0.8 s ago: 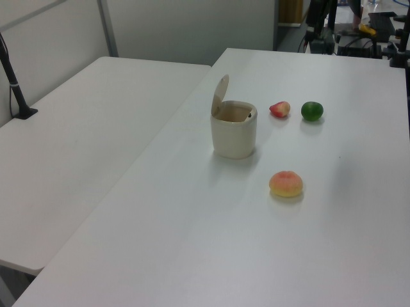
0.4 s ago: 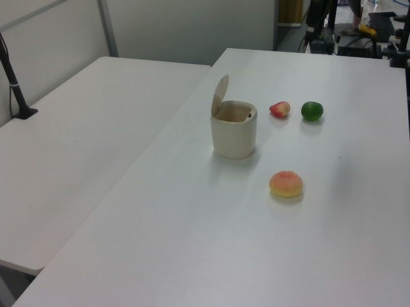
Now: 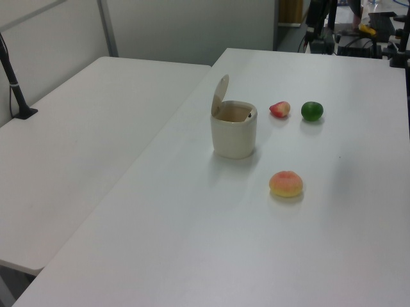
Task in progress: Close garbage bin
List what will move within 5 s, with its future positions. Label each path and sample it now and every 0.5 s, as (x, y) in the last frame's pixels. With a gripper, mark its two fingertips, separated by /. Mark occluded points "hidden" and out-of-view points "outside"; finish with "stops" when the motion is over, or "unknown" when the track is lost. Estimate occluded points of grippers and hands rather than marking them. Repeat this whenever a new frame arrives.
cream garbage bin lid: (220, 95) (220, 95) (220, 95) (220, 95) (220, 95) (220, 95) (220, 95) (221, 95) (222, 95) (227, 100) (231, 107)
gripper: (317, 33)/(309, 41) (312, 42)/(311, 43) (305, 46)/(305, 46) (284, 47)/(284, 47) (259, 55)/(259, 55) (234, 59)/(234, 59) (219, 64)/(219, 64) (215, 75)/(215, 75) (219, 81)/(219, 81) (230, 92)/(230, 92) (241, 102)/(241, 102)

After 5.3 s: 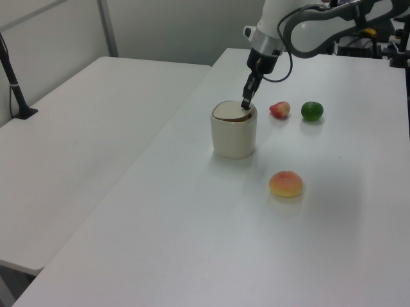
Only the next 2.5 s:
gripper: (244, 106)/(244, 106) (247, 111)/(247, 111) (247, 112)/(247, 112) (247, 107)/(247, 108) (267, 84)/(264, 88) (298, 57)/(292, 66)

